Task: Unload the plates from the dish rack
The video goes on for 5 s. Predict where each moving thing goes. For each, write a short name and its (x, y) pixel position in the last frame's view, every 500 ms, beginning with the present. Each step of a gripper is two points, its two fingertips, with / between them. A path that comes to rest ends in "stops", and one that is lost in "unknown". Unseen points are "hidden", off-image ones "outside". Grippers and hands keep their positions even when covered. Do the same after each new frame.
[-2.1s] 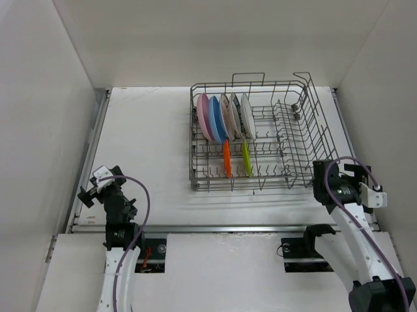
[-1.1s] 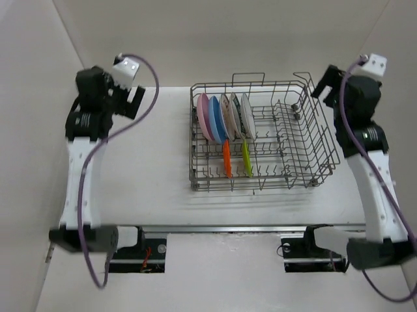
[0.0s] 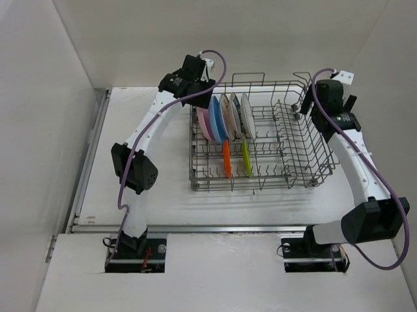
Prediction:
pink plate: (205, 117) (205, 116) (204, 115) (202, 105) (200, 91) (179, 94) (148, 110) (148, 127) (153, 133) (155, 136) (155, 136)
small lime green plate: (246, 158) (246, 158) (246, 158) (246, 158) (246, 158) (246, 158) (246, 158) (246, 158) (246, 158) (247, 157) (256, 139)
robot's left gripper: (193, 100)/(206, 104) (194, 108)/(206, 112) (200, 107)/(203, 108) (196, 100)/(199, 101) (191, 83)/(195, 84) (171, 70)/(174, 71) (126, 86)/(130, 86) (139, 129)/(141, 127) (137, 139)/(140, 136) (129, 139)/(141, 130) (130, 102)/(150, 99)
robot's right gripper: (312, 106)/(336, 114) (312, 110)/(336, 118) (309, 117)/(332, 122) (309, 114)/(332, 119) (306, 110)/(329, 115) (302, 105)/(325, 110) (257, 96)/(279, 94) (229, 100)/(239, 97) (234, 136)/(250, 130) (244, 158)/(253, 156) (247, 139)/(248, 139)

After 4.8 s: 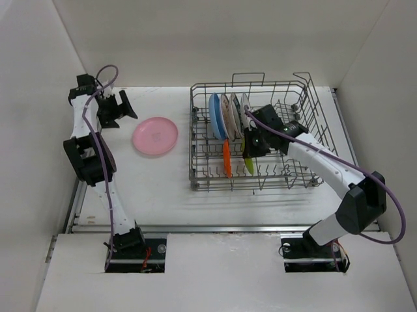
blue plate: (218, 117) (219, 116) (219, 116) (219, 116) (219, 116) (219, 116) (219, 116) (219, 116) (218, 115) (214, 105) (194, 104)
small lime green plate: (248, 156) (264, 123) (243, 177) (242, 215) (239, 214) stops
robot's left gripper: (120, 126)/(138, 117) (159, 106)/(180, 111) (178, 113)/(197, 123) (151, 110)/(175, 122) (140, 112)/(165, 125) (154, 113)/(177, 128) (195, 108)/(217, 120) (203, 106)/(220, 112) (208, 115)/(218, 119) (207, 109)/(210, 110) (180, 69)/(184, 70)
robot's right gripper: (245, 156)/(246, 156) (263, 119)/(264, 119) (236, 183)/(237, 182) (243, 230)/(244, 229) (227, 218)/(229, 216) (208, 218)/(225, 207) (248, 181)/(262, 182) (238, 190)/(255, 192) (251, 183)/(267, 187) (245, 184)/(262, 188) (233, 174)/(253, 178)

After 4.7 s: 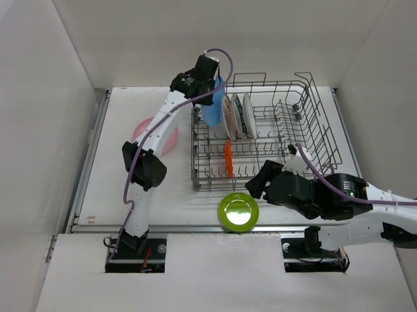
blue plate: (213, 101) (182, 106) (155, 112) (157, 126) (155, 134) stops
small orange plate: (229, 159) (229, 159) (229, 159) (229, 159) (228, 159) (225, 145) (229, 143) (236, 218) (241, 213) stops
robot's left gripper: (204, 101)/(207, 101) (156, 69)/(160, 69) (147, 119)/(149, 117) (141, 132)/(153, 126) (127, 136)/(148, 136) (119, 120)/(142, 122) (125, 117)/(149, 121) (148, 102)/(172, 111) (152, 101)/(176, 111) (171, 101)/(193, 113) (207, 91)/(225, 97)
robot's right gripper: (246, 183)/(263, 187) (232, 153)/(252, 158) (229, 154)/(248, 155) (220, 158)/(234, 158) (227, 160)/(227, 160) (224, 146)/(225, 146) (224, 147)/(224, 146) (228, 226)/(228, 226) (232, 217)/(241, 211) (209, 204)/(229, 193) (252, 148)/(275, 154)

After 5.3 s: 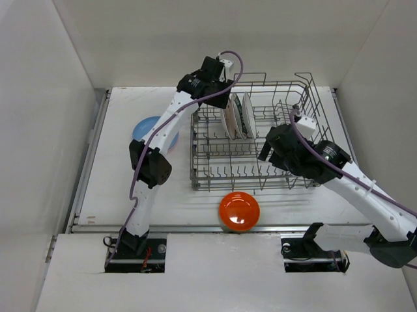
plate with orange sunburst pattern: (228, 116) (225, 114) (223, 98) (152, 89) (137, 143) (145, 182) (150, 187) stops
plate with lettered teal rim: (239, 116) (238, 117) (237, 119) (237, 119) (237, 119) (237, 119) (237, 117) (239, 108) (247, 74) (189, 141) (189, 152)
robot's left gripper: (214, 102)/(224, 105) (219, 113)/(223, 114) (216, 101)/(218, 101) (142, 74)/(145, 74) (134, 164)/(136, 165) (134, 177)/(142, 177) (123, 166)/(137, 169) (97, 135)/(123, 137) (97, 127)/(123, 127) (111, 114)/(135, 113) (151, 136)/(168, 136)
robot's right gripper: (262, 152)/(284, 160) (263, 154)/(284, 163) (263, 154)/(284, 163) (239, 155)/(259, 156) (227, 145)/(245, 146) (225, 130)/(240, 130) (233, 127)/(235, 127) (228, 120)/(229, 120) (238, 87)/(240, 87) (183, 160)/(184, 159) (191, 170)/(191, 169)

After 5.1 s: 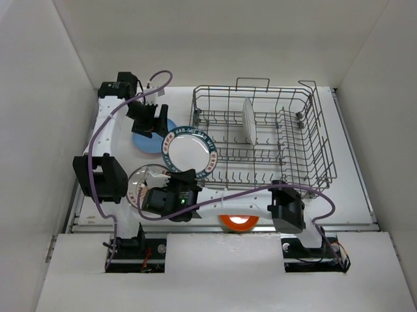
plate with lettered teal rim: (190, 153) (192, 154) (193, 154) (192, 154) (165, 133) (146, 165) (149, 187) (153, 190) stops
white plate with thin dark rim: (250, 122) (250, 122) (250, 122) (250, 122) (250, 122) (250, 122) (250, 122) (251, 121) (255, 99) (204, 149) (187, 159)
robot's left gripper: (153, 136)/(168, 137) (153, 131)/(170, 131) (169, 134)/(186, 139) (178, 140)/(179, 140) (151, 116)/(152, 116) (126, 161)/(127, 160) (122, 178)/(135, 176) (119, 175)/(134, 173) (112, 159)/(128, 157) (123, 125)/(142, 126) (160, 142)/(175, 145)
robot's right gripper: (191, 170)/(192, 169) (193, 171)/(193, 170) (195, 172)/(196, 171) (194, 173)/(200, 163) (188, 175)/(208, 158) (219, 141)/(244, 138) (235, 132)/(257, 133) (244, 124)/(245, 124) (245, 110)/(248, 110) (196, 166)/(197, 165) (187, 171)/(188, 170)

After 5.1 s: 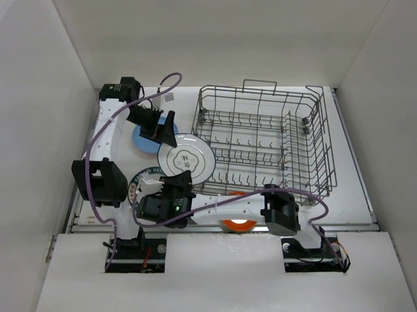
white plate with thin dark rim: (186, 159) (188, 161) (161, 143) (147, 167) (151, 196) (155, 192) stops
grey wire dish rack: (261, 143) (261, 143) (261, 143) (261, 143) (261, 143) (261, 143) (261, 143) (261, 133) (261, 117) (265, 114) (268, 112)
robot's left gripper: (162, 142)/(177, 146) (173, 146)/(174, 146) (151, 125)/(153, 125) (133, 154)/(134, 154) (128, 175)/(147, 177) (119, 154)/(143, 159) (112, 148)/(138, 150) (111, 150)/(137, 152) (110, 150)/(136, 153) (110, 144)/(136, 146) (109, 143)/(134, 144)
robot's right gripper: (187, 172)/(188, 170) (187, 173)/(188, 170) (183, 168)/(204, 152) (201, 145)/(230, 134) (199, 154)/(227, 144) (251, 122)/(277, 127) (320, 118)/(342, 129) (328, 121)/(328, 121) (326, 99)/(327, 99) (327, 90)/(328, 90) (328, 67)/(356, 67)

